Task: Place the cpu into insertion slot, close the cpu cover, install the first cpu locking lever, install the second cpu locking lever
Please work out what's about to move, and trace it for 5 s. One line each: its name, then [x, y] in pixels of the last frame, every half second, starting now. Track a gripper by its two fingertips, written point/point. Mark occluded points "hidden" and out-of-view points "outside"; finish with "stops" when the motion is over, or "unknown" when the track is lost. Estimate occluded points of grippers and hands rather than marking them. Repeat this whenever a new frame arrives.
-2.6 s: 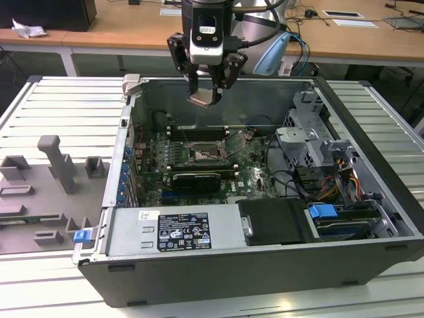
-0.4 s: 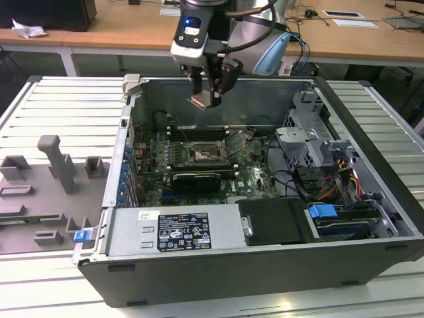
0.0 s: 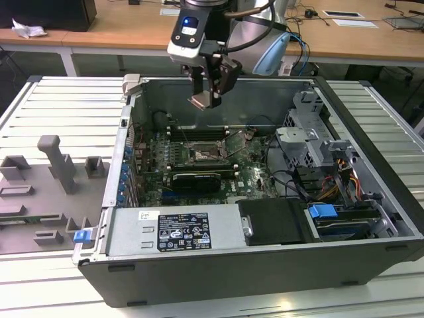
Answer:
silver cpu chip: [205, 100] [205, 100] [205, 100] [205, 101] [205, 102] [205, 103] [206, 105] [206, 107] [207, 109] [207, 111] [207, 114]
gripper: [214, 109]/[199, 98] [214, 110]/[200, 99] [214, 111]/[201, 99] [213, 111]/[201, 99] [213, 112]/[202, 99] [213, 113]/[202, 101] [213, 115]/[203, 102] [211, 118]/[205, 104] [211, 120]/[205, 107] [211, 123]/[205, 109] [210, 125]/[206, 111]

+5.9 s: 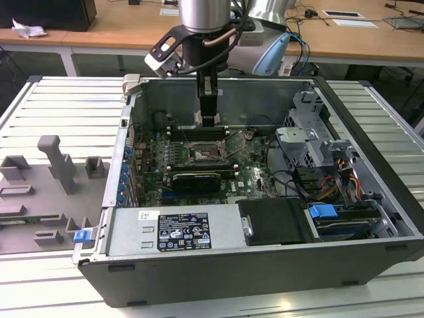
silver cpu chip: [207, 118] [207, 122] [207, 124] [207, 126] [207, 129] [207, 133] [207, 137] [207, 140] [207, 141] stops
gripper: [209, 129]/[208, 115] [209, 133]/[207, 119] [209, 135]/[206, 121] [208, 137]/[206, 123] [208, 140]/[206, 126] [208, 143]/[206, 129] [208, 147]/[206, 133] [208, 150]/[206, 136] [208, 152]/[206, 138] stops

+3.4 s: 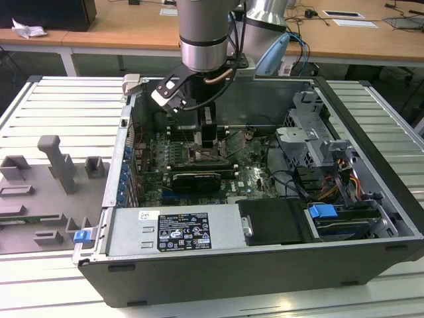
silver cpu chip: [207, 140] [207, 141] [207, 142] [207, 143] [207, 145] [208, 149] stops
gripper: [208, 149]/[206, 135] [208, 152]/[206, 138] [208, 152]/[206, 138] [208, 153]/[206, 139] [208, 155]/[206, 141] [209, 159]/[207, 145] stops

